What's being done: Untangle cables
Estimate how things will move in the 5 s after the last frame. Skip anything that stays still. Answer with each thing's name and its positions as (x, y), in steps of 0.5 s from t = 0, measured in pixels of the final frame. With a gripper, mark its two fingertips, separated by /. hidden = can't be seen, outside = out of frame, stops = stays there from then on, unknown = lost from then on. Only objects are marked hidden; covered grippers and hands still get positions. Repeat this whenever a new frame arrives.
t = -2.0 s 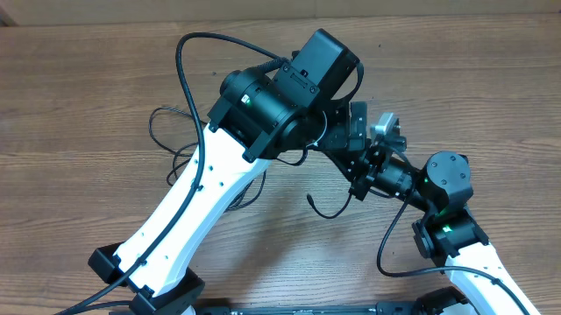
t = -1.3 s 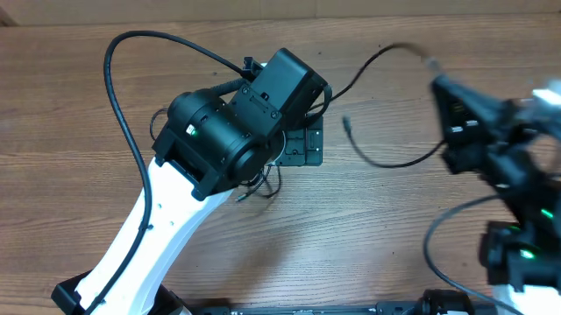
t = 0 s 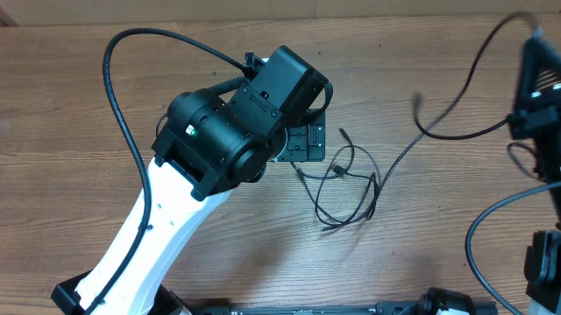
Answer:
long black cable with silver plugs: (422, 144) (399, 159) (410, 151) (430, 133) (433, 131) (408, 127) (409, 138) (419, 140) (428, 144) (430, 147) (431, 148)
robot's left gripper: (253, 134)/(312, 134) (253, 134)/(312, 134) (253, 134)/(312, 134) (253, 134)/(312, 134) (253, 134)/(312, 134) (253, 134)/(312, 134) (260, 124)/(320, 122) (256, 133)/(315, 133) (288, 150)/(338, 160) (309, 168)/(359, 173) (313, 187)/(362, 178)
robot's right gripper: (523, 48)/(523, 48) (467, 78)/(467, 78) (516, 75)/(516, 75) outside outside outside (516, 11)/(516, 11) (551, 35)/(551, 35) outside outside outside

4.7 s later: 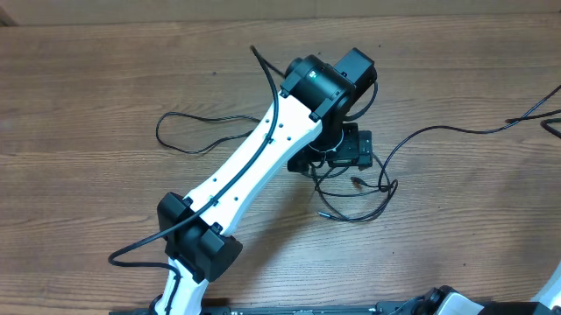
long black cable with silver plugs: (430, 147) (432, 148) (432, 146) (420, 132) (408, 118) (411, 139) (416, 153) (414, 119) (447, 89) (503, 104) (512, 133)
thin black cable: (344, 182) (344, 182) (335, 178) (291, 161) (247, 143) (197, 144) (178, 151) (188, 147) (199, 141) stops
robot's left gripper: (311, 172)/(361, 168) (309, 200)/(355, 187) (315, 219)/(352, 201) (338, 208)/(338, 208) (264, 138)/(264, 138) (140, 101)/(140, 101) (125, 102)/(125, 102) (128, 102)/(128, 102) (135, 102)/(135, 101) (147, 102)/(147, 101) (147, 102)/(147, 101)

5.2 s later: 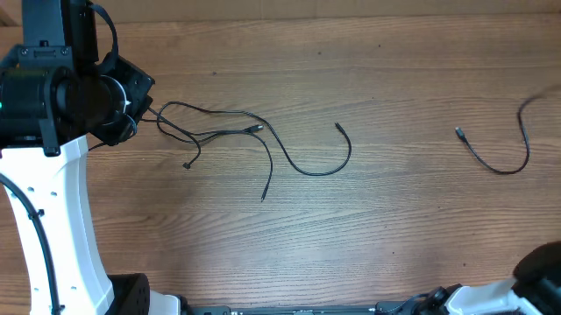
thin black cable: (203, 142) (206, 142) (215, 142) (241, 133) (268, 125) (292, 119) (303, 116) (306, 96) (373, 64) (453, 50) (488, 70)
robot's left gripper: (147, 101)/(147, 101) (155, 102)/(155, 102) (182, 102)/(182, 102) (209, 105)/(209, 105) (270, 85)/(270, 86) (280, 94)/(280, 94) (262, 83)/(284, 104) (237, 84)/(277, 109) (217, 80)/(263, 103) (210, 79)/(258, 101) (210, 79)/(258, 101)
robot's right gripper: outside outside outside (402, 63)/(423, 60) (315, 105)/(330, 79) (292, 102)/(296, 85) (295, 95)/(295, 94) (332, 65)/(332, 65) outside outside outside

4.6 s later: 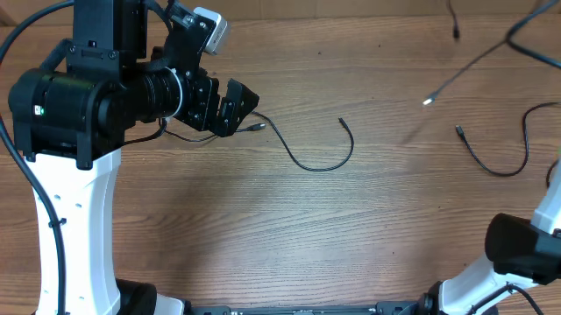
thin black cable: (469, 48) (493, 75) (516, 103) (528, 113) (531, 111) (534, 110) stops
robot's right gripper: outside outside outside outside (540, 19)/outside (393, 42)/(423, 41) (287, 95)/(310, 75) (240, 125)/(258, 96) (229, 130)/(244, 100) (228, 119)/(243, 90) (237, 126)/(247, 108)

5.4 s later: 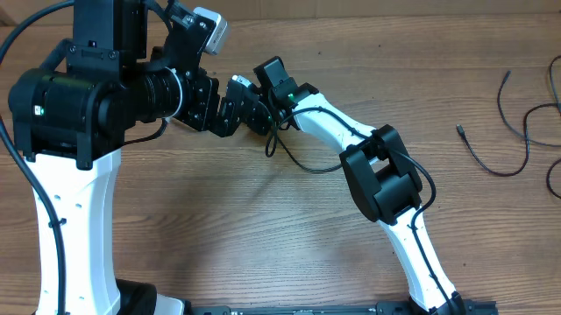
black USB cable: (263, 131) (271, 130) (289, 127) (300, 124) (309, 123) (309, 123) (309, 123) (309, 123) (309, 123) (309, 123) (316, 121)
robot's right gripper: (244, 118)/(244, 118) (250, 125)/(250, 125) (291, 83)/(291, 83) (379, 19)/(381, 19) (363, 46)/(402, 36) (323, 84)/(353, 77) (309, 105)/(341, 93) (309, 99)/(339, 88) (311, 103)/(339, 94) (325, 100)/(327, 100) (350, 89)/(350, 89)

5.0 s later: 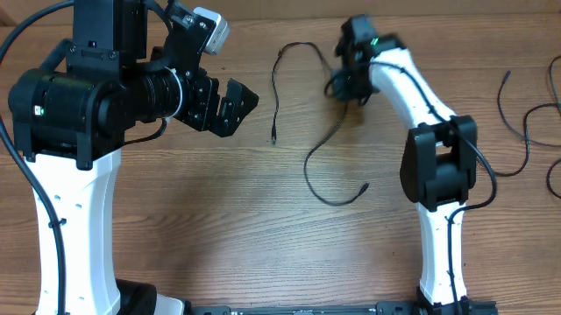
black USB cable: (316, 121) (390, 39) (500, 70) (522, 72) (532, 94) (536, 98) stops
robot's right gripper: (350, 89)/(350, 89) outside outside outside outside outside outside (459, 18)/(491, 43) (368, 31)/(404, 46) (358, 33)/(395, 47) (358, 33)/(395, 47)

